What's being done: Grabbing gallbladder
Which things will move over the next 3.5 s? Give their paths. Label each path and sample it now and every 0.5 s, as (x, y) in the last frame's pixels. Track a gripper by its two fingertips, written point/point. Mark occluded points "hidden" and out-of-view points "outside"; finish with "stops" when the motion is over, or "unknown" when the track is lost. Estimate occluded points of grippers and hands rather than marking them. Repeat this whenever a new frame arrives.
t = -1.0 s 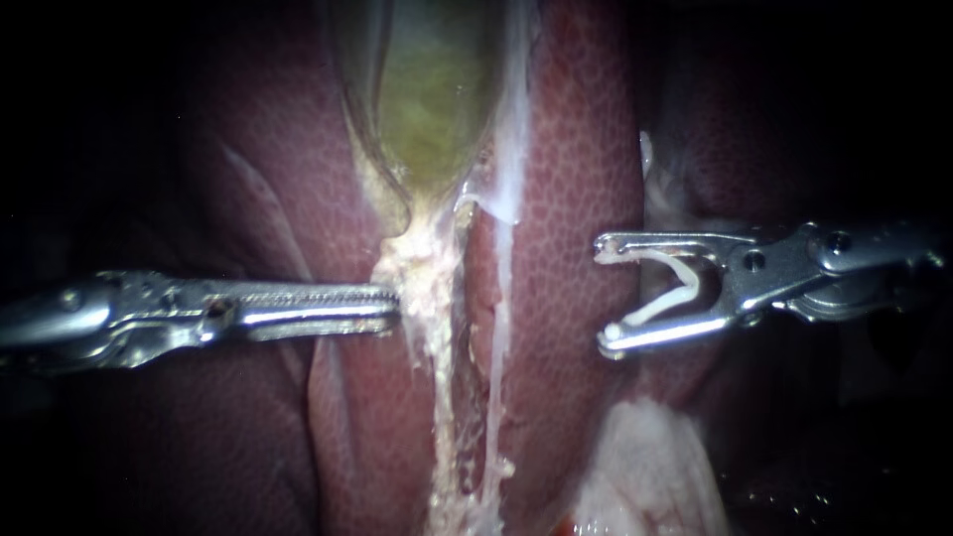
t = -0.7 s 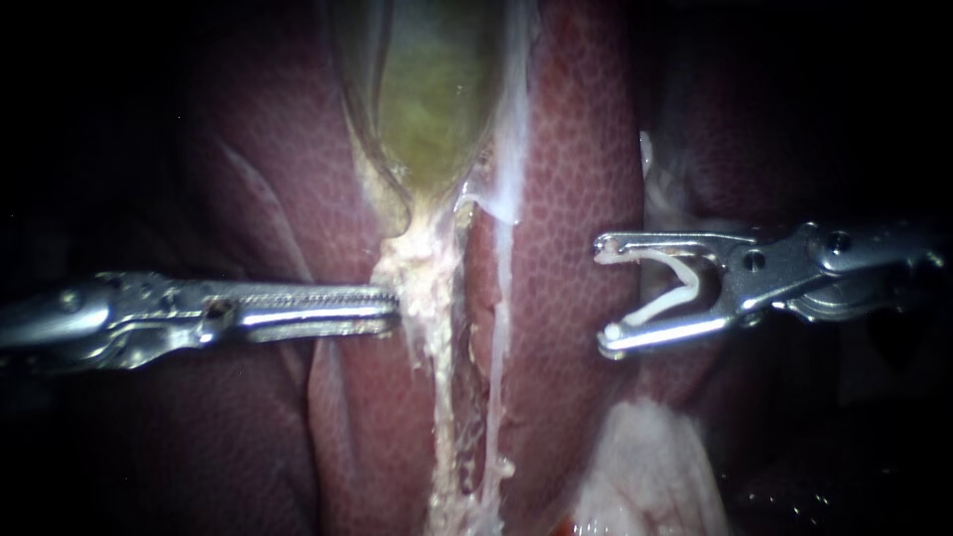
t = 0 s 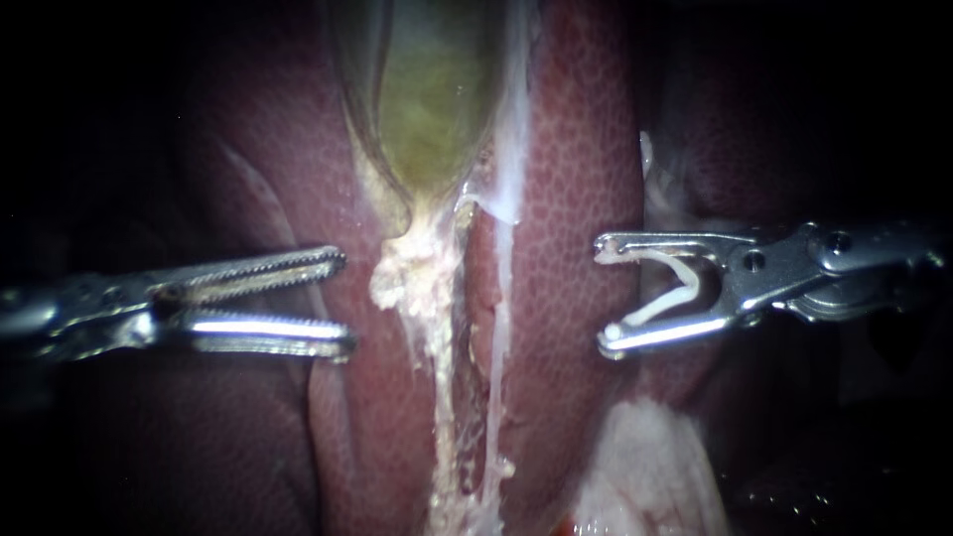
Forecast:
left gripper: (343, 259)/(351, 345) (372, 237)/(383, 326) (398, 225)/(414, 313) (420, 220)/(447, 311) (422, 227)/(443, 303) (427, 246)/(437, 265) (412, 248)/(424, 266) (346, 221)/(357, 240)

